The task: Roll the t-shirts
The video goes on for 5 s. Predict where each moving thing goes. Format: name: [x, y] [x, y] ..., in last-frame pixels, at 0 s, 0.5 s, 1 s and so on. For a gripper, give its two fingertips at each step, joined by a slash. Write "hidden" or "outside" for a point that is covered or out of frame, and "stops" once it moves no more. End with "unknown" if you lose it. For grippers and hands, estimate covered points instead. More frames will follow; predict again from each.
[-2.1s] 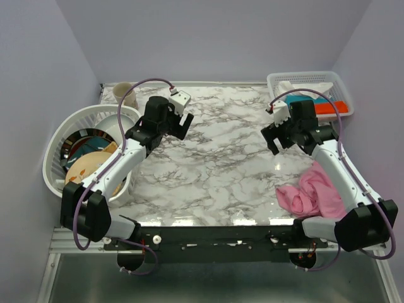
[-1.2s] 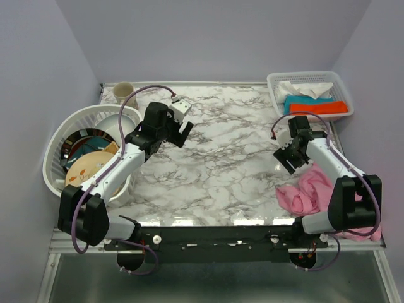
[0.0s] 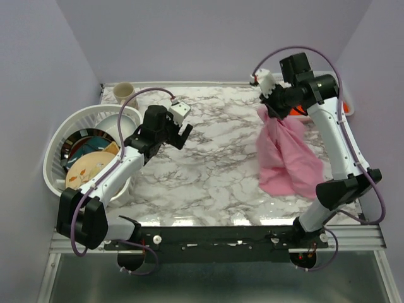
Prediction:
pink t-shirt: [288, 158] [218, 131] [241, 174] [241, 174] [241, 174] [241, 174] [241, 173] [241, 173] [240, 163] [248, 158] [249, 157]
robot's left gripper: [168, 124]/[185, 136] [157, 124]/[176, 134] [160, 127]/[178, 137] [162, 125]/[180, 134] [157, 126]/[176, 135] [154, 129]/[173, 139] [155, 129]/[174, 138] [159, 129]/[178, 137] [166, 132]/[182, 144] [181, 145]/[193, 155] [199, 156]/[206, 161]
robot's right gripper: [270, 114]/[270, 114] [266, 113]/[266, 113] [271, 152]/[277, 143] [261, 205]/[259, 197] [260, 226]/[255, 219] [259, 226]/[254, 217] [257, 229]/[252, 219] [255, 217]/[255, 217] [282, 141]/[282, 141] [314, 101]/[314, 101] [311, 109]/[311, 109]

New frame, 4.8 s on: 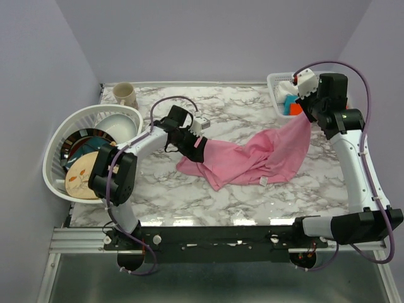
pink t-shirt: [249, 157] [249, 157] [249, 157] [245, 143] [237, 100] [232, 84] [232, 91] [251, 122] [241, 168] [226, 184] [222, 176]
robot's left gripper: [194, 153]/[203, 161] [200, 159]/[206, 162] [204, 165]/[204, 165] [184, 110]/[184, 110] [148, 54]/[148, 54] [122, 18]/[122, 18] [117, 39]/[117, 39] [72, 67]/[72, 67] [100, 67]/[100, 67] [158, 124]/[158, 124] [163, 113]/[163, 113]
robot's right gripper: [312, 107]/[312, 107] [310, 109]/[310, 109] [309, 110]/[309, 110] [316, 91]/[316, 91] [368, 28]/[368, 28] [367, 5]/[367, 5] [395, 13]/[395, 13] outside outside [290, 97]/[290, 97] [277, 88]/[277, 88]

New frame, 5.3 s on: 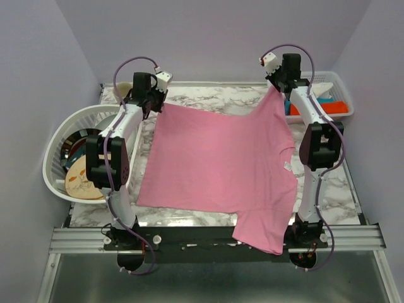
pink t-shirt: [222, 165] [222, 167] [222, 169] [222, 174] [222, 178] [222, 180] stops
robot's left gripper: [161, 103]/[161, 103] [162, 103]/[162, 103] [160, 112]/[160, 112] [156, 118]/[156, 118] [157, 122]/[157, 122] [155, 136]/[155, 136] [154, 145]/[154, 145] [149, 158]/[149, 158] [148, 153]/[149, 160] [163, 138]/[164, 140] [162, 139]/[162, 139]
robot's right gripper: [278, 81]/[278, 81] [279, 98]/[279, 98] [286, 113]/[286, 113] [289, 139]/[289, 139] [294, 148]/[294, 148] [293, 158]/[293, 158] [290, 164]/[290, 164] [287, 168]/[287, 168] [287, 180]/[289, 173] [281, 153]/[282, 151] [287, 144]/[287, 144]

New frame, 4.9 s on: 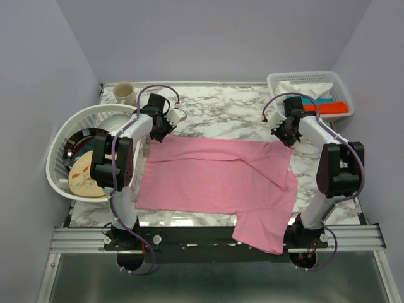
pink t-shirt: [222, 182] [222, 182] [226, 173] stops
robot's left gripper: [163, 139]/[163, 139] [162, 139]/[162, 139] [164, 132]/[164, 132] [167, 120]/[167, 120] [177, 128]/[177, 128] [175, 133]/[175, 133] [175, 133]/[175, 133] [174, 137]/[174, 137] [172, 142]/[172, 142] [172, 138]/[172, 138] [169, 135]/[169, 135]
robot's right gripper: [286, 145]/[286, 145] [292, 144]/[292, 144] [298, 134]/[298, 134] [300, 123]/[301, 122] [274, 143]/[275, 141] [268, 147]/[269, 144] [267, 148]/[267, 148] [257, 153]/[257, 153] [249, 159]/[250, 156] [276, 139]/[277, 139] [285, 135]/[285, 135]

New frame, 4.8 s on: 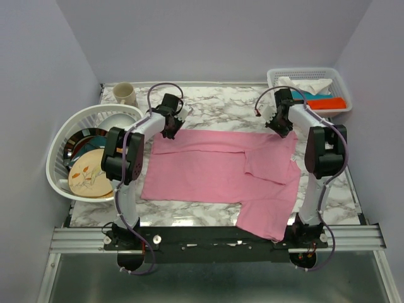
pink t-shirt: [226, 173] [225, 169] [223, 167] [223, 167] [223, 167] [226, 162] stops
robot's left gripper: [170, 136]/[170, 136] [168, 131]/[168, 131] [167, 129]/[167, 129] [167, 129]/[167, 129] [167, 129]/[167, 129] [167, 129]/[167, 129] [167, 125]/[171, 127] [168, 130]/[179, 138] [168, 134]/[179, 142] [169, 137]/[180, 145] [207, 122]/[216, 130]
robot's right gripper: [283, 137]/[283, 136] [285, 126]/[285, 125] [285, 127]/[285, 127] [288, 126]/[288, 125] [285, 135]/[285, 135] [285, 125]/[285, 125] [284, 122]/[285, 119] [282, 168]/[282, 160] [288, 203]/[285, 197] [292, 209]/[287, 203] [279, 176]/[280, 170]

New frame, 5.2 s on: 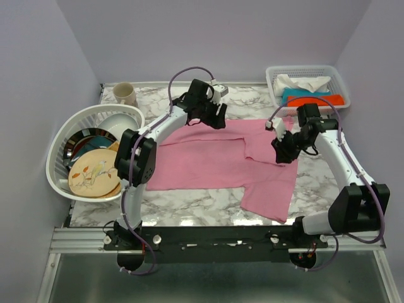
robot's left gripper: [214, 120]/[224, 125] [191, 140]/[201, 142] [177, 163]/[188, 165] [169, 168]/[180, 169] [167, 174]/[179, 174] [174, 163]/[186, 164] [176, 159]/[188, 161] [177, 156]/[189, 158] [174, 150]/[186, 152] [172, 151]/[184, 152] [171, 150]/[183, 151]
robot's right gripper: [277, 161]/[279, 156] [275, 130]/[278, 127] [278, 126]/[279, 125] [273, 125]/[274, 123] [268, 125]/[269, 123] [280, 167]/[279, 162] [287, 208]/[281, 201] [287, 215]/[280, 209] [289, 217]/[281, 213] [289, 219]/[280, 217] [284, 218]/[284, 218]

